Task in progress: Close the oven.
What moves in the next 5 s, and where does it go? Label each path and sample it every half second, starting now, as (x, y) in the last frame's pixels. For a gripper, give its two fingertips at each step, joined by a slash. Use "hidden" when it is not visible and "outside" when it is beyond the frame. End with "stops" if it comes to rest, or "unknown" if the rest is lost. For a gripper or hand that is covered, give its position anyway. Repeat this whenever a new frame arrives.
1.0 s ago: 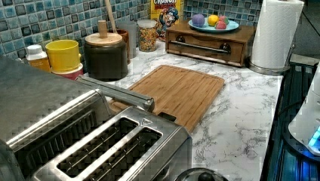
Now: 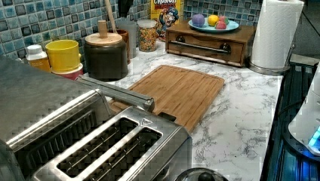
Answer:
toaster oven door: (103, 108) (103, 108) (103, 108) (103, 108) (103, 108) (103, 108) (103, 108) (103, 108) (103, 107) (101, 103) (97, 99)
black robot gripper: (123, 18)/(120, 14) (136, 43)/(132, 39) (138, 69)/(135, 64) (139, 95)/(136, 89) (135, 95)/(133, 90) (128, 95)/(125, 90) (122, 98)/(119, 93) (119, 101)/(116, 97) (118, 99)/(115, 95) (116, 90)/(113, 87) (108, 80)/(105, 77)

